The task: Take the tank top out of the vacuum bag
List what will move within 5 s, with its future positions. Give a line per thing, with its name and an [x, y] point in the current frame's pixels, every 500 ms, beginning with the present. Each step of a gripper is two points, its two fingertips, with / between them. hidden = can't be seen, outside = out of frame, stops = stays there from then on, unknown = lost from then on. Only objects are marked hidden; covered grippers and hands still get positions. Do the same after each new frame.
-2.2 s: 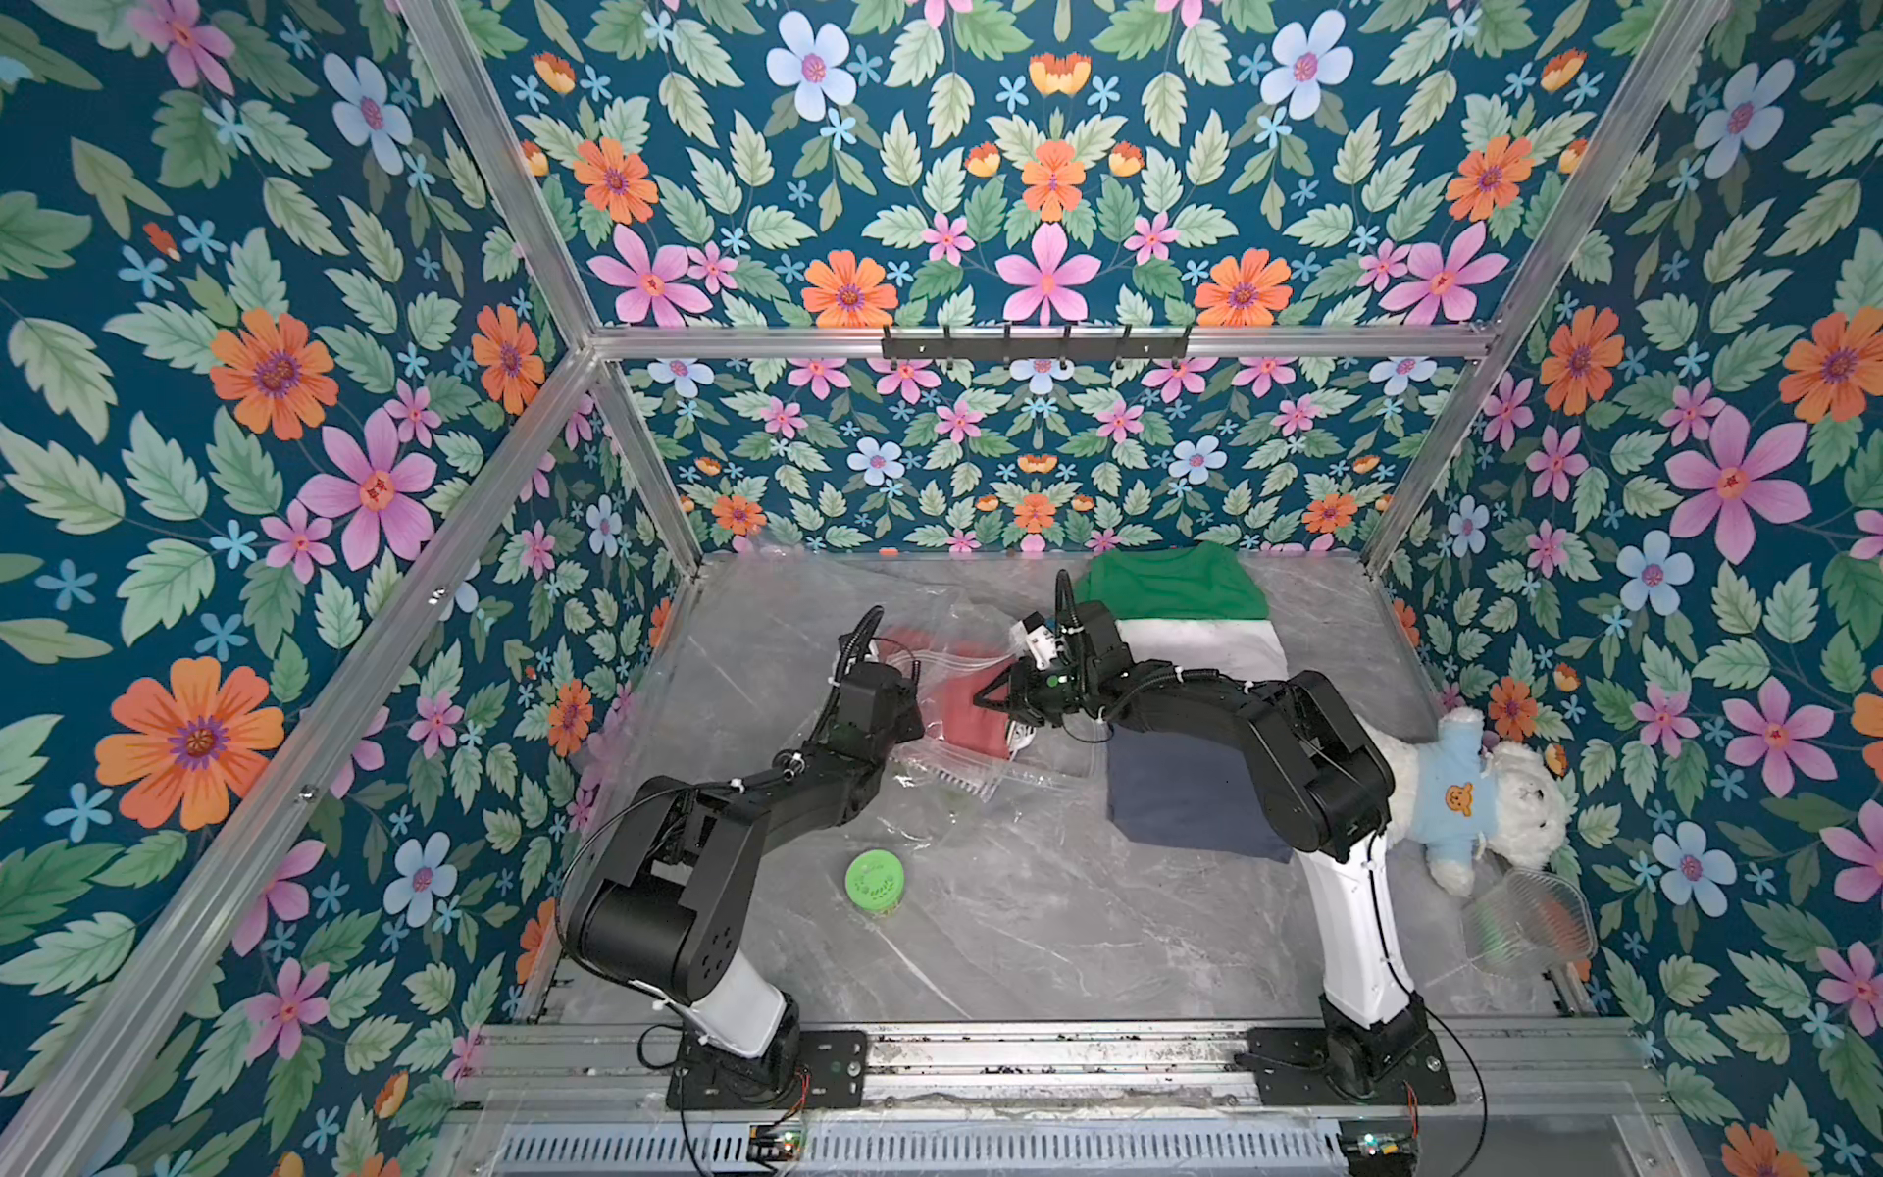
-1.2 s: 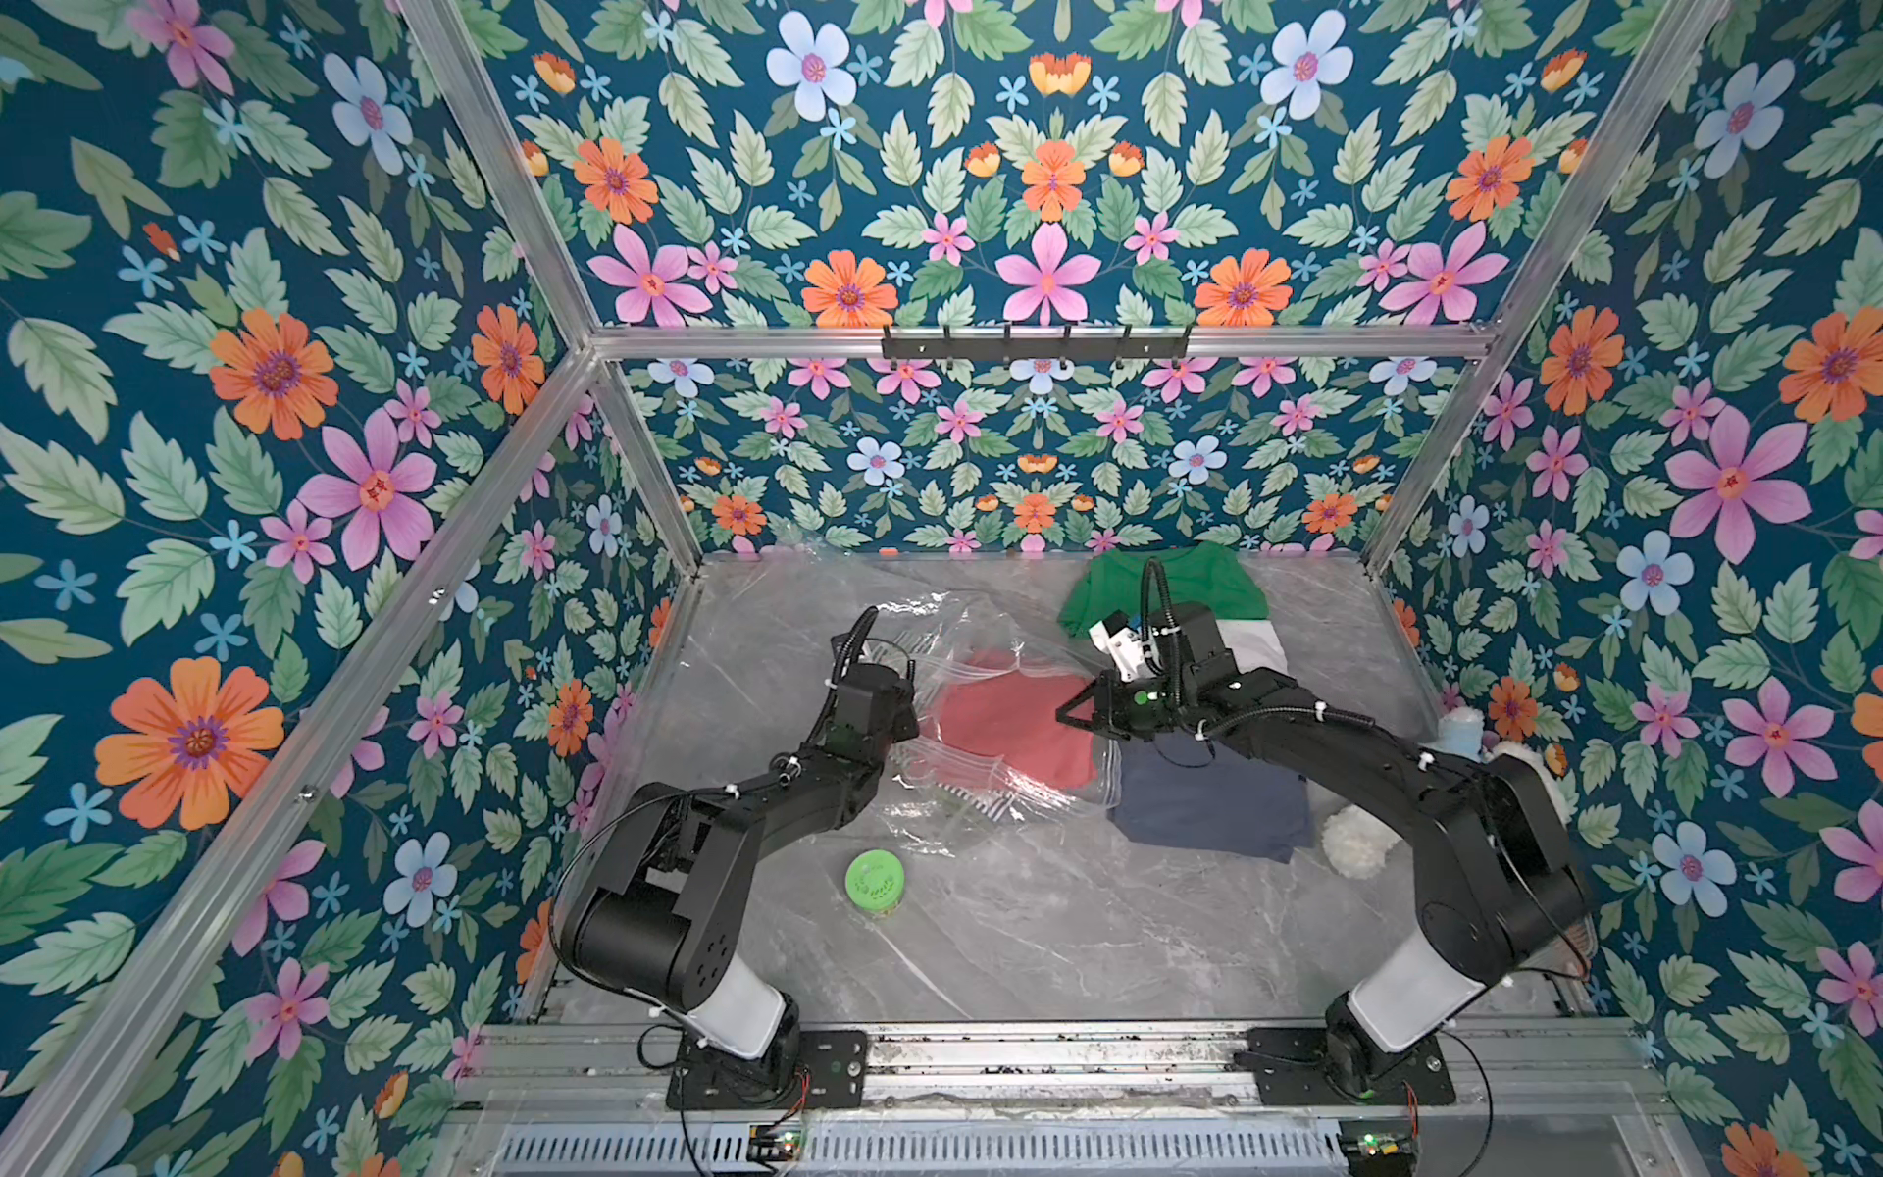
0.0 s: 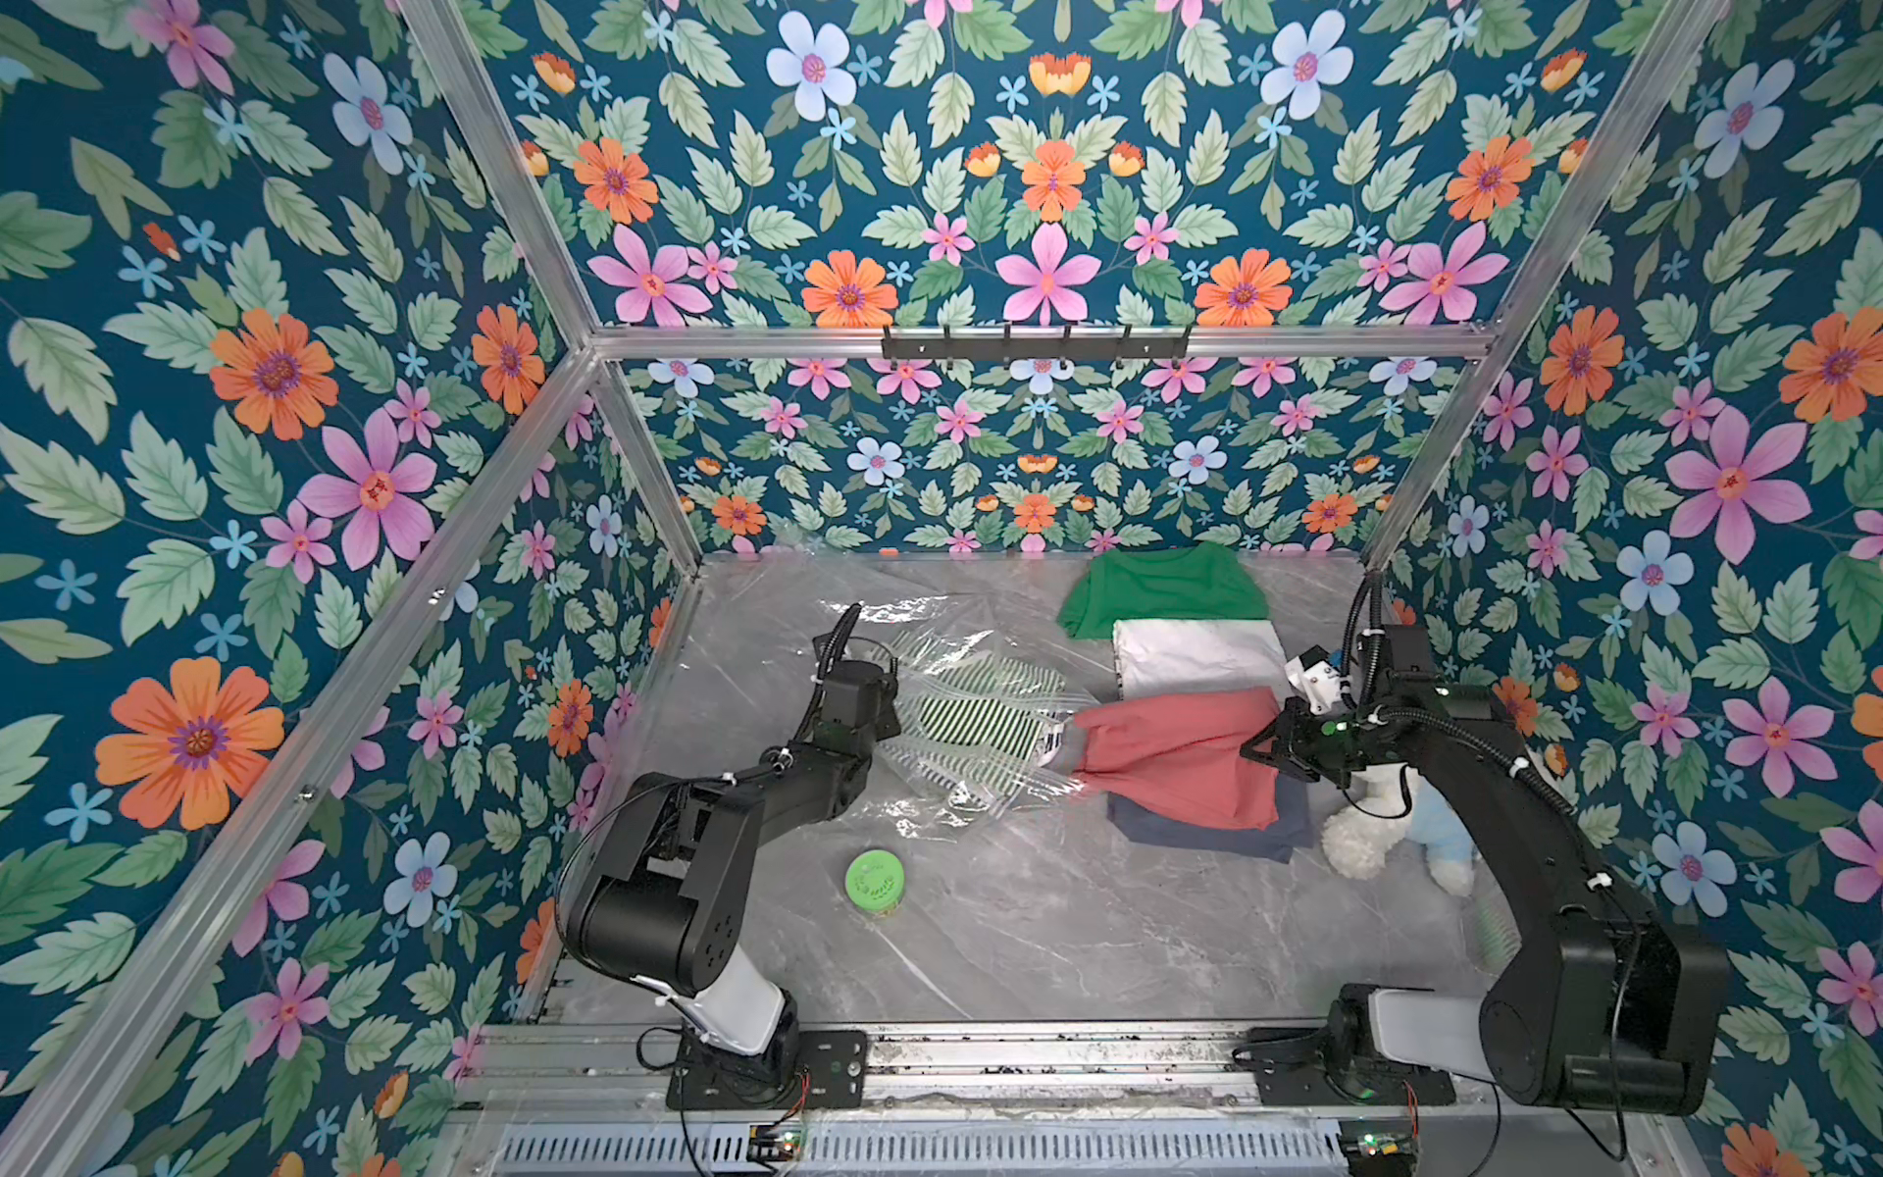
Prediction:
robot's right gripper: [1241, 751]/[1245, 753] [1260, 760]/[1264, 762] [1268, 756]/[1271, 758] [1267, 726]/[1317, 748] [1198, 744]/[1240, 763] [1179, 735]/[1214, 759] [1153, 706]/[1197, 729] [1036, 722]/[1072, 736] [1030, 705]/[1038, 708] [1016, 694]/[1034, 698] [1006, 718]/[1029, 732]

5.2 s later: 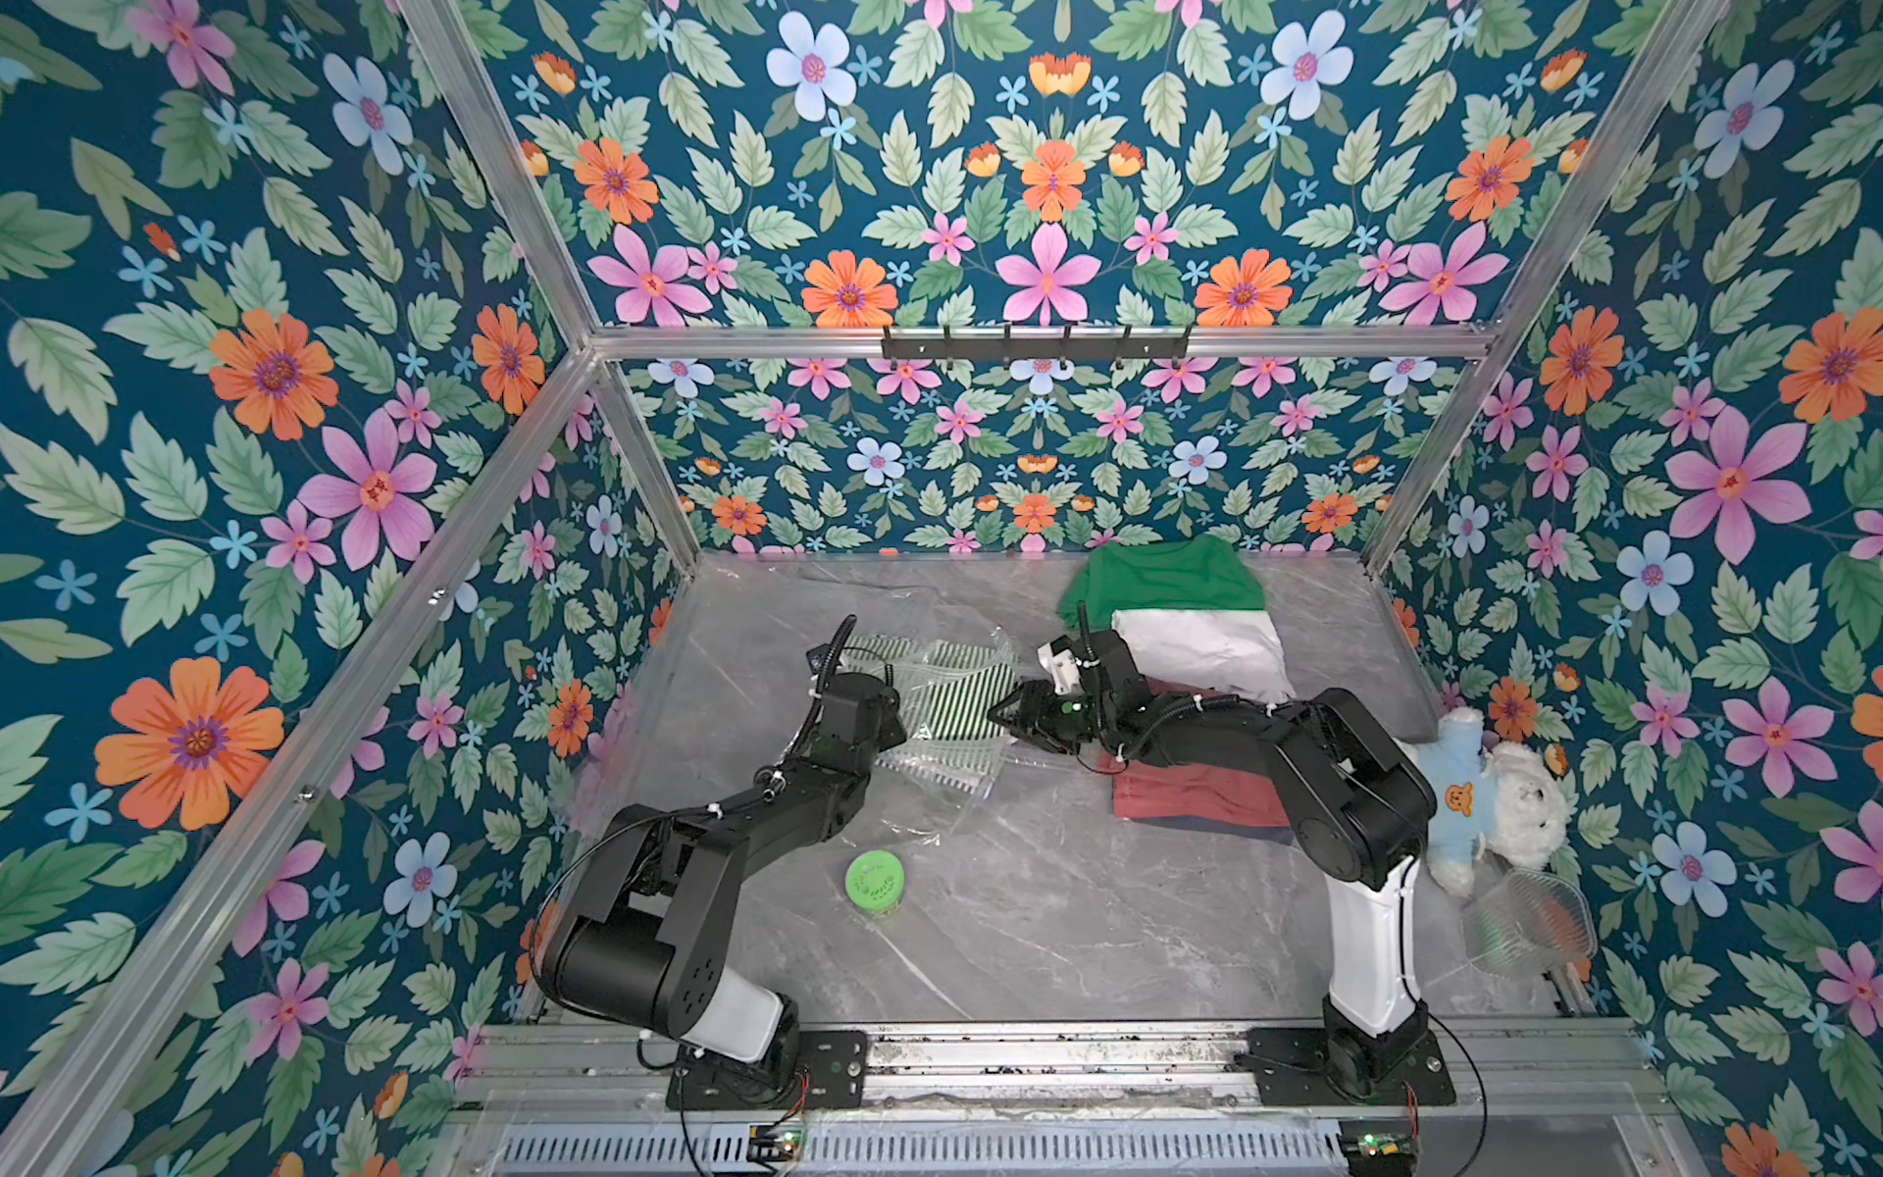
green and white striped garment: [950, 706] [947, 706] [947, 706] [947, 706] [947, 706] [947, 706] [947, 702] [947, 698] [957, 706] [969, 717] [1049, 724]
robot's right gripper: [990, 713]/[1012, 728] [980, 706]/[989, 713] [967, 706]/[983, 718] [980, 719]/[995, 731] [965, 711]/[980, 723] [970, 725]/[990, 743] [968, 699]/[979, 710] [971, 686]/[980, 694] [975, 696]/[976, 696] [1007, 700]/[1009, 700] [1090, 693]/[1092, 693]

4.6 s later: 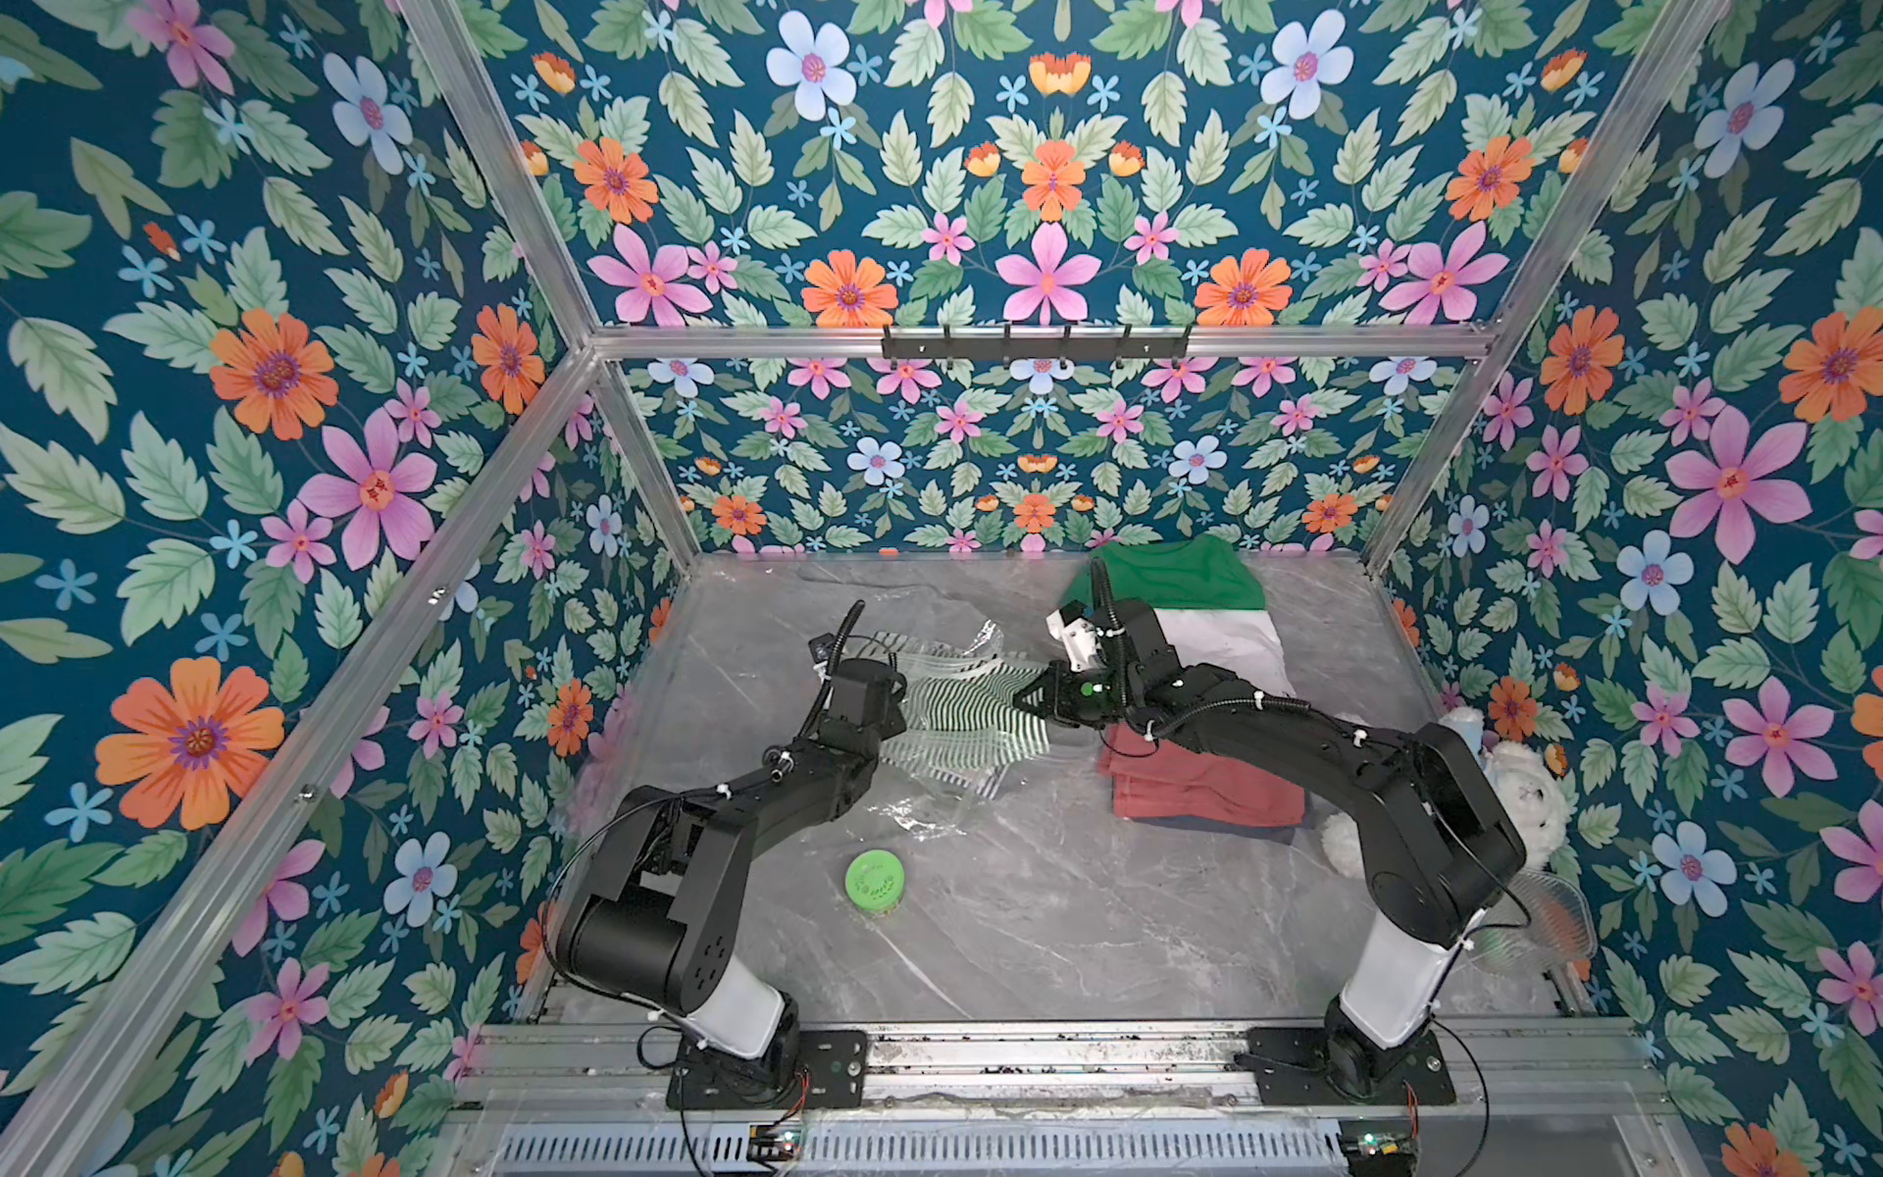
green and white striped garment: [971, 718] [1061, 725] [1145, 731] [1187, 732] [1200, 724] [1200, 725] [1200, 726] [1203, 729] [1206, 732] [1206, 736] [1206, 751]
robot's right gripper: [1015, 700]/[1017, 700] [1105, 694]/[1107, 695] [1216, 715]/[1218, 716] [1259, 719]/[1261, 720] [1268, 707]/[1293, 722] [1248, 711]/[1305, 734] [1123, 753]/[1173, 732] [1138, 764]/[1168, 728] [1131, 775]/[1158, 738] [1150, 752]/[1155, 745] [1155, 767]/[1156, 765]

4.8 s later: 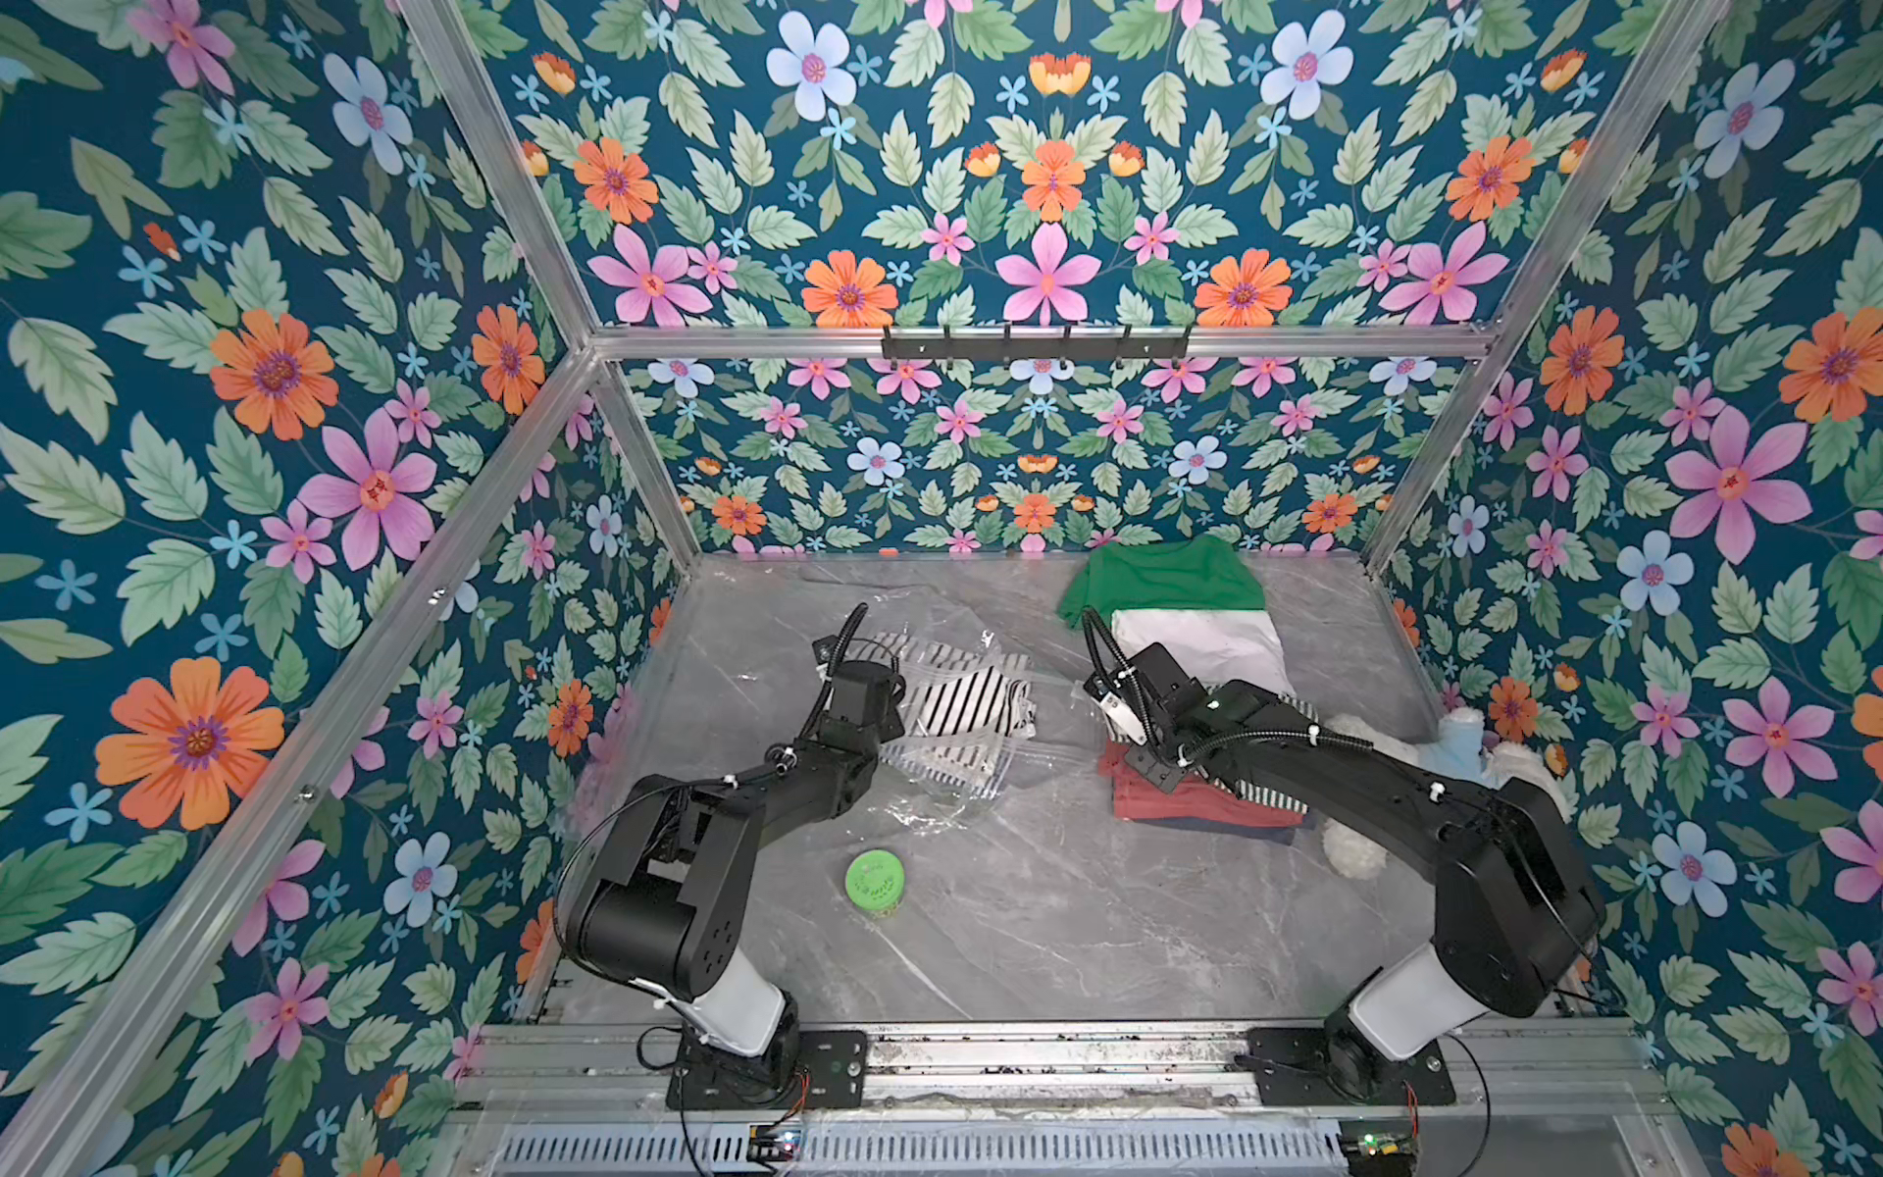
robot's right gripper: [1157, 747]/[1158, 745] [1153, 792]/[1166, 773] [1112, 741]/[1157, 718] [1007, 711]/[1033, 721] [988, 705]/[1010, 718] [980, 703]/[991, 710] [971, 702]/[992, 715] [979, 705]/[994, 716] [972, 686]/[973, 686] [977, 691]/[978, 691] [1002, 700]/[1026, 721]

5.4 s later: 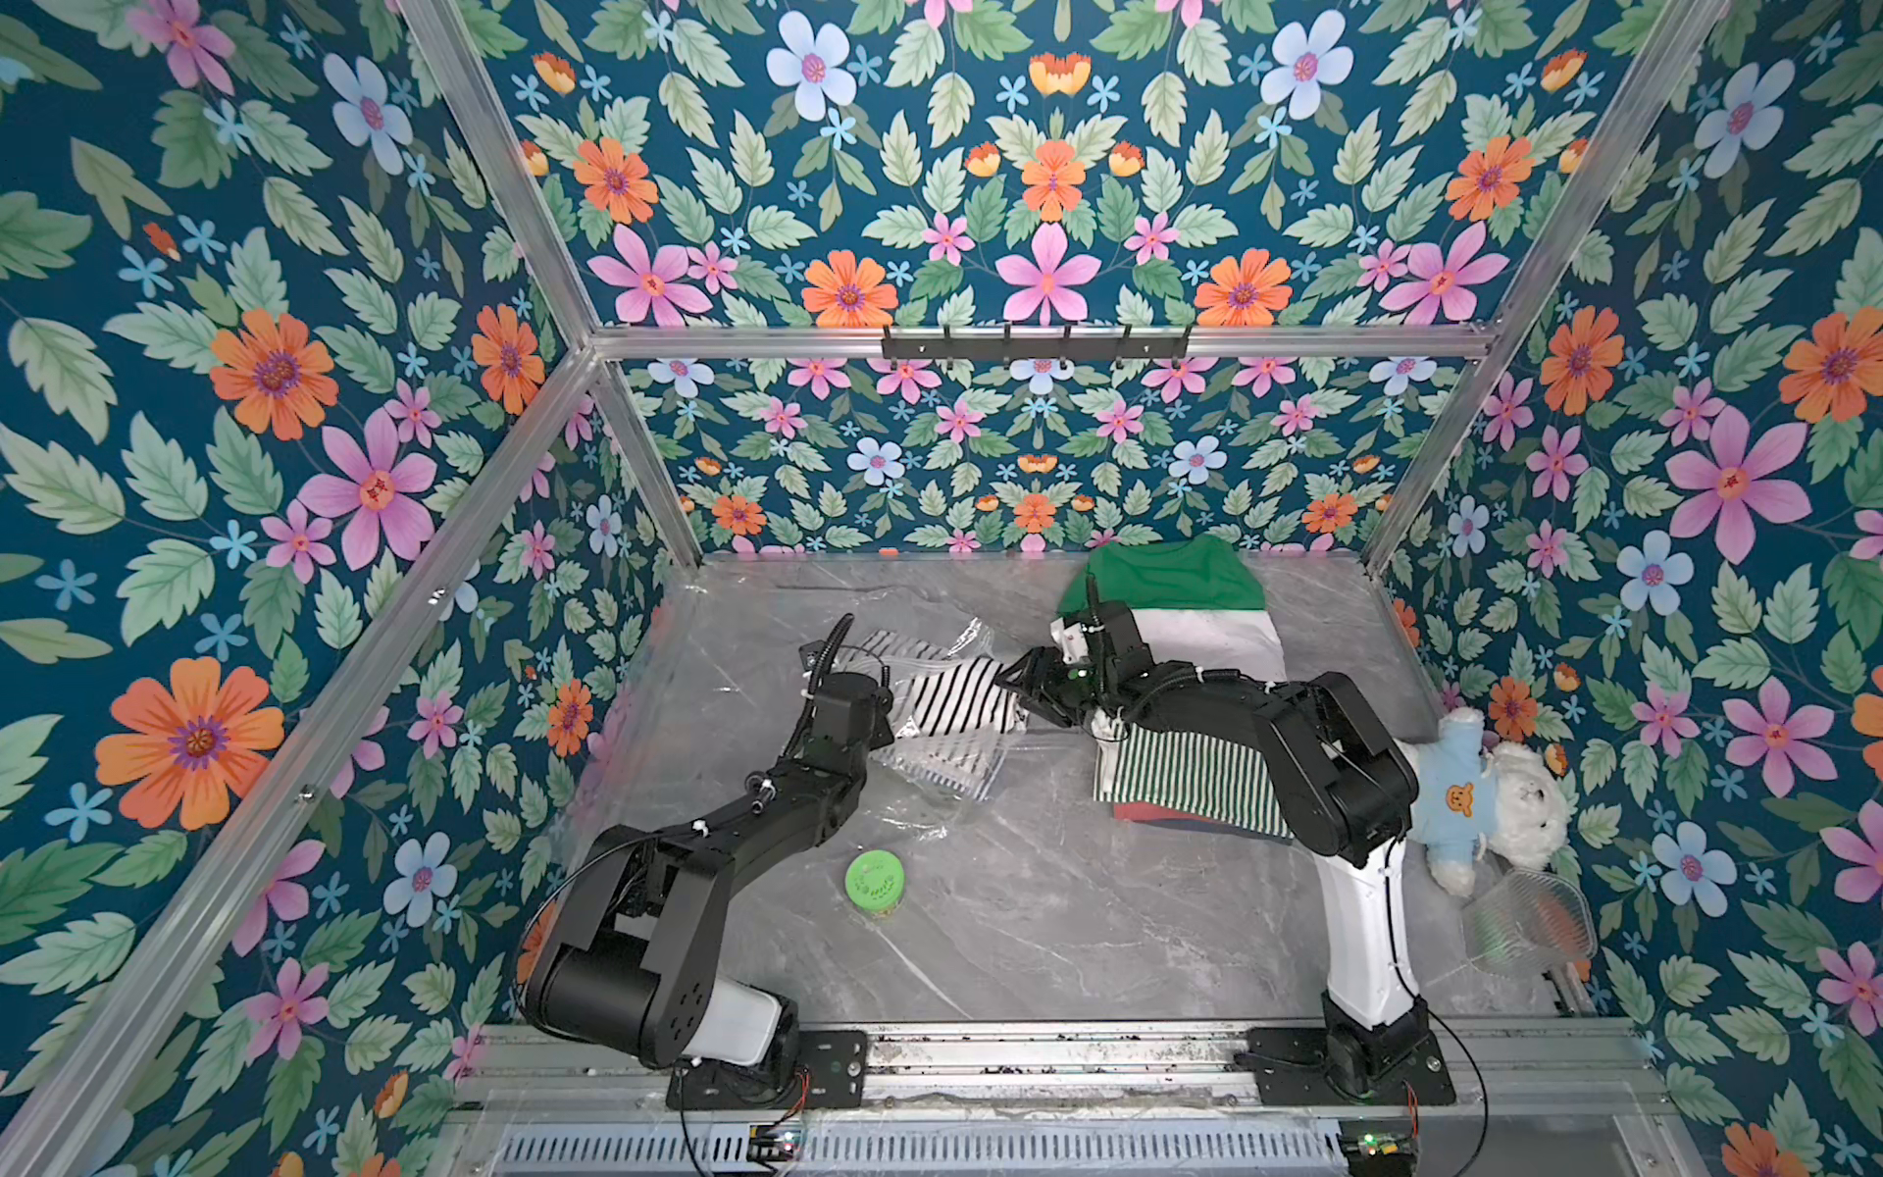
black and white striped garment: [953, 700] [953, 700] [950, 700] [946, 700] [956, 700] [984, 700] [1012, 700] [1113, 713] [1184, 726] [1200, 734] [1200, 736]
robot's right gripper: [998, 680]/[1020, 700] [989, 675]/[1005, 689] [966, 670]/[981, 683] [967, 696]/[993, 715] [969, 682]/[971, 683] [982, 671]/[984, 673] [1069, 676]/[1071, 678] [1193, 701]/[1195, 703] [1253, 717]/[1255, 719] [1276, 704]/[1325, 739] [1246, 772]/[1270, 813]

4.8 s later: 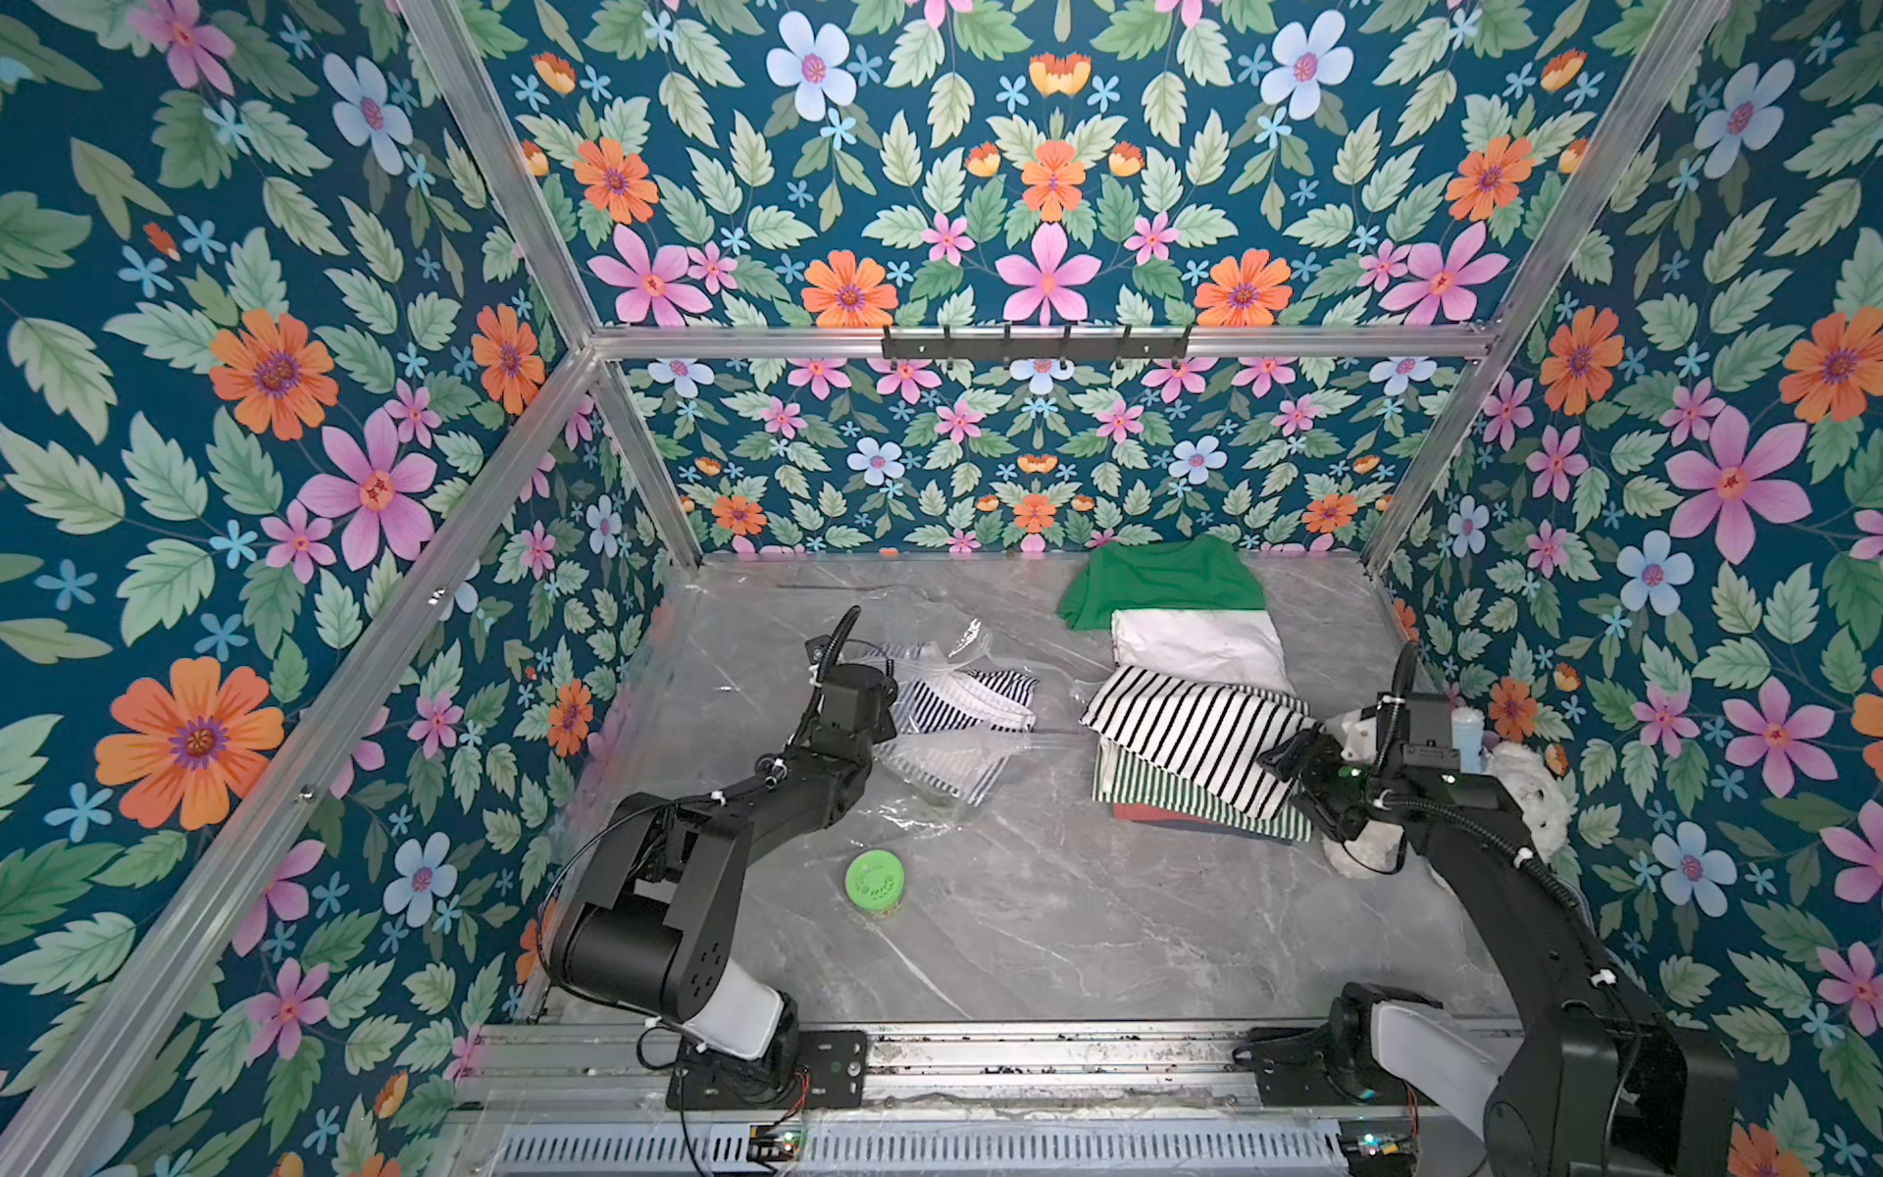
robot's right gripper: [1257, 758]/[1288, 797] [1246, 773]/[1259, 797] [1292, 773]/[1293, 774] [1274, 742]/[1306, 777] [1111, 748]/[1156, 737] [1105, 774]/[1139, 751] [1134, 764]/[1135, 764] [1132, 786]/[1133, 785] [1112, 809]/[1148, 780] [1064, 720]/[1109, 719] [1010, 709]/[1043, 724]

